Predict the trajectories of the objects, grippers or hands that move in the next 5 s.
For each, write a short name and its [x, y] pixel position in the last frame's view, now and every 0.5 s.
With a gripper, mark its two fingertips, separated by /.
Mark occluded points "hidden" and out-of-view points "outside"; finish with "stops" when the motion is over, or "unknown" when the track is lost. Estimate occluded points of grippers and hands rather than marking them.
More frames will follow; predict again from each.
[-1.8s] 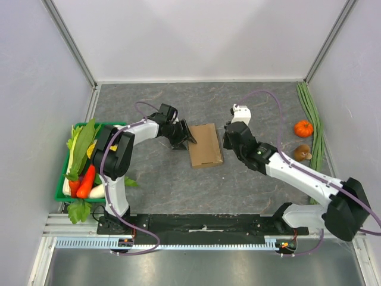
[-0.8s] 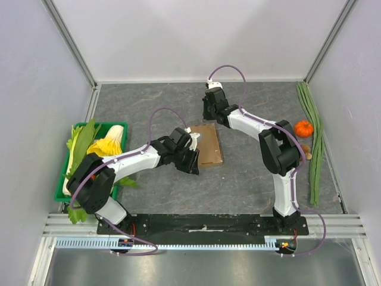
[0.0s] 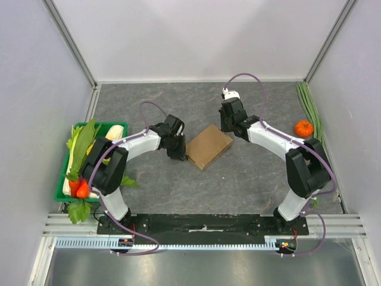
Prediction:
brown cardboard box: [209, 147] [212, 148] [213, 153] [213, 152] [214, 152] [213, 150] stops
yellow utility knife: hidden hidden [217, 155] hidden hidden hidden hidden [209, 142] [203, 150] hidden hidden
robot's left gripper: [184, 159]/[187, 159] [186, 142]/[189, 141] [197, 131]/[199, 130] [187, 144]/[187, 144] [189, 162]/[189, 162] [191, 147]/[191, 147] [187, 143]/[189, 143] [189, 144]/[194, 142] stops
robot's right gripper: [223, 125]/[225, 125] [231, 141]/[233, 141] [217, 152]/[219, 151] [218, 147]/[220, 146] [237, 135]/[239, 134] [233, 140]/[235, 140] [236, 136]/[238, 136] [207, 139]/[209, 138] [201, 148]/[203, 147] stops

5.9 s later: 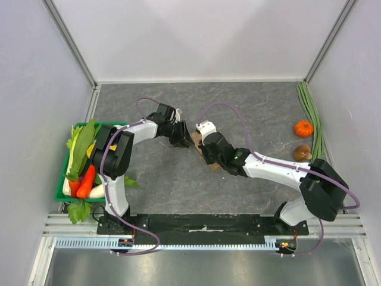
robot's right gripper: [204, 153]/[205, 152] [207, 158]/[209, 157] [209, 159]/[210, 158] [213, 162]/[214, 161] [212, 159]/[213, 157] [209, 157]/[211, 156] [206, 156]/[208, 155] [207, 157]/[208, 155] [212, 162]/[214, 161] [212, 164]/[214, 163] [211, 156]/[212, 155]

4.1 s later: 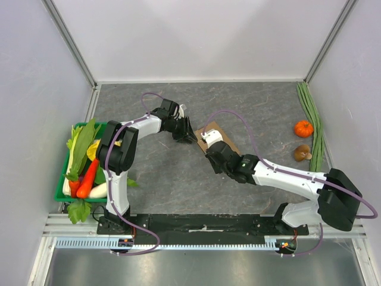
brown cardboard box: [217, 145] [217, 145] [217, 145] [214, 145] [212, 145] [210, 148] [210, 148] [211, 147] [211, 146] [205, 145] [203, 144]
yellow utility knife: hidden hidden hidden hidden hidden [218, 163] hidden hidden [234, 135] [231, 139] [228, 139]
robot's left gripper: [191, 142]/[196, 140] [191, 142]/[196, 140] [191, 142]/[196, 140] [182, 142]/[189, 140] [186, 143]/[190, 141] [191, 139]/[196, 137] [175, 139]/[183, 136] [183, 162]/[190, 159] [192, 148]/[199, 145] [186, 132]/[194, 129] [175, 128]/[185, 124]
robot's right gripper: [213, 162]/[215, 161] [212, 163]/[214, 163] [212, 149]/[214, 148] [235, 136]/[237, 136] [230, 143]/[232, 143] [217, 158]/[219, 158] [231, 121]/[233, 121] [237, 120]/[239, 120] [237, 133]/[238, 133] [228, 141]/[230, 141] [229, 127]/[231, 127]

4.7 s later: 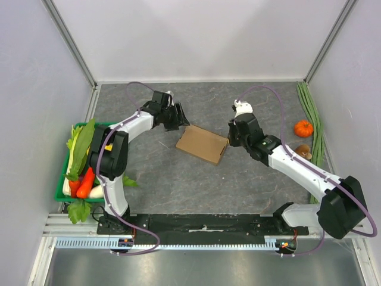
brown cardboard box: [202, 144] [204, 145] [207, 145] [207, 150] [206, 150] [203, 149] [198, 146] [192, 146] stops
yellow utility knife: [230, 141] [225, 136] [221, 132] [224, 137] [223, 138] [222, 134] [217, 132] [206, 139] [200, 135] [199, 132] [194, 140]
robot's left gripper: [180, 128]/[189, 124] [173, 148]/[183, 143] [187, 148]/[194, 143] [188, 143]/[196, 138] [190, 147]/[191, 147] [187, 147]/[188, 147] [184, 152]/[185, 151] [184, 152]/[185, 151] [171, 146]/[173, 144] [167, 111]/[174, 108] [180, 114]/[186, 112]
robot's right gripper: [229, 136]/[231, 135] [225, 122]/[227, 122] [219, 128]/[221, 128] [223, 135]/[225, 135] [223, 136]/[224, 135] [220, 130]/[222, 130] [223, 124]/[224, 124] [201, 140]/[203, 139] [199, 132]/[201, 132] [202, 126]/[203, 125] [188, 141]/[190, 139]

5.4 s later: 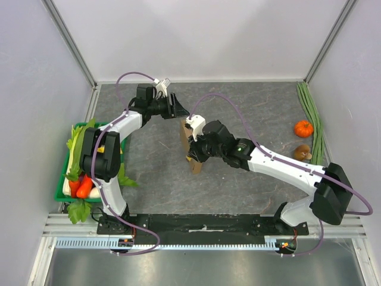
brown cardboard box: [192, 146] [193, 148] [195, 152] [199, 155] [200, 156] [200, 157] [200, 158] [198, 157] [194, 156] stops
yellow utility knife: [191, 157] [195, 158] [201, 159] [209, 161] [216, 165] [222, 169] [229, 167] [234, 157] [231, 144] [222, 133] [219, 132]
robot's left gripper: [183, 115]/[189, 114] [184, 120]/[189, 119] [179, 127]/[184, 127] [178, 138]/[183, 138] [179, 135]/[186, 136] [200, 135]/[205, 142] [207, 151]/[211, 161] [205, 151]/[209, 158] [194, 149]/[198, 156] stops
robot's right gripper: [188, 154]/[190, 152] [192, 155]/[193, 154] [198, 155]/[200, 154] [206, 155]/[207, 154] [213, 160]/[215, 159] [219, 165]/[221, 164] [227, 163]/[228, 162] [232, 157]/[234, 157] [236, 134]/[238, 134] [222, 130]/[223, 129] [216, 131]/[218, 131]

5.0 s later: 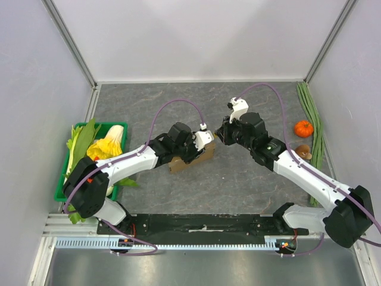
yellow utility knife: [219, 132] [219, 132] [219, 132] [219, 132] [219, 132] [222, 133] [223, 133] [223, 133] [224, 137] [227, 143] [225, 136]
robot's left gripper: [195, 149]/[199, 156] [195, 149]/[199, 156] [195, 149]/[199, 156] [195, 149]/[199, 156] [195, 148]/[199, 155] [198, 147]/[202, 153] [198, 146]/[202, 151] [199, 145]/[203, 151] [199, 145]/[203, 150] [196, 142]/[201, 147] [198, 145]/[202, 150]
robot's right gripper: [216, 131]/[218, 131] [216, 131]/[218, 131] [216, 131]/[218, 130] [217, 131]/[219, 130] [217, 132]/[219, 132] [220, 133]/[221, 132] [222, 133]/[223, 132] [222, 133]/[224, 132] [224, 133]/[225, 133] [227, 141]/[229, 141] [227, 137]/[229, 136]

